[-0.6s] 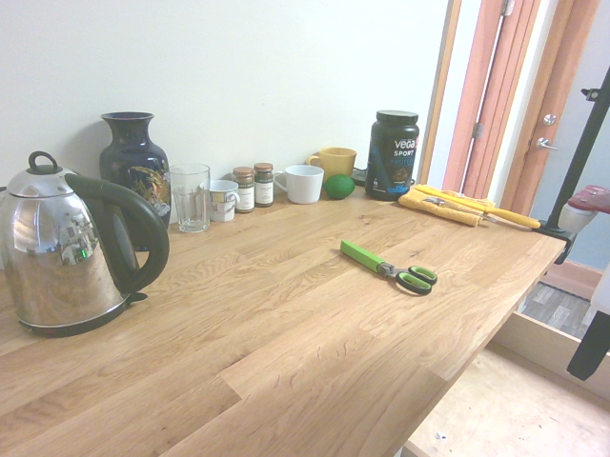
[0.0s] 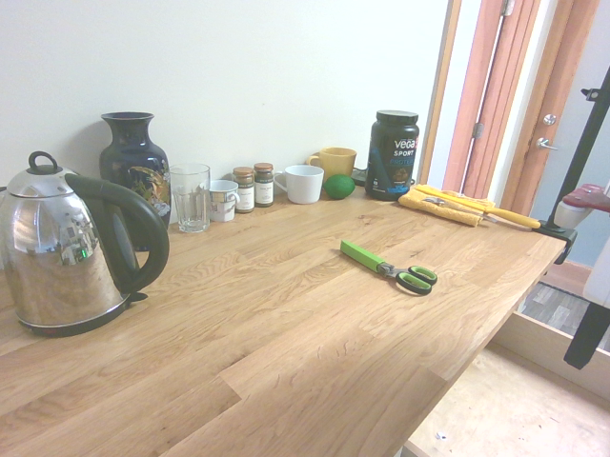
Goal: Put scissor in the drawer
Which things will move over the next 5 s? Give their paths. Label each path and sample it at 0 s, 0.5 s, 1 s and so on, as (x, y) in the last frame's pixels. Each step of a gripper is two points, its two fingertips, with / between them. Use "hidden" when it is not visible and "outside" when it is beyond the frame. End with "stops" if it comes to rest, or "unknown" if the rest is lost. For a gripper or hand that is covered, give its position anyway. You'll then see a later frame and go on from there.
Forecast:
green and black scissors: (390, 269) (390, 269) (390, 269) (390, 269) (390, 269) (390, 269) (390, 270) (392, 270) (395, 259) (398, 247) (406, 233)
white gripper with black fingers: (608, 406)/(574, 365) (539, 363)/(523, 330) (469, 321)/(473, 295) (398, 278)/(422, 261) (390, 279)/(413, 263) (381, 279)/(405, 266) (376, 280)/(396, 268) (382, 278)/(391, 272) (384, 266)/(392, 261) (385, 254)/(394, 249) (392, 239)/(401, 234)

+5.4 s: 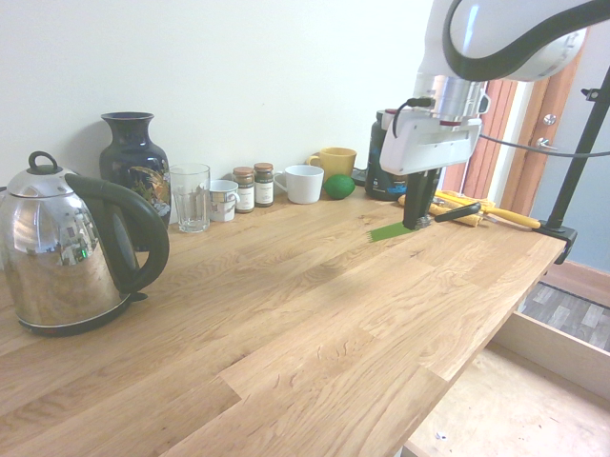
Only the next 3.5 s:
green and black scissors: (425, 222) (509, 224) (581, 297) (608, 374) (608, 432) (588, 446) stops
white gripper with black fingers: (411, 228)/(420, 224) (492, 230)/(501, 225) outside outside (606, 435)/(608, 427) (579, 450)/(585, 442) (572, 454)/(579, 442) (569, 455)/(582, 439)

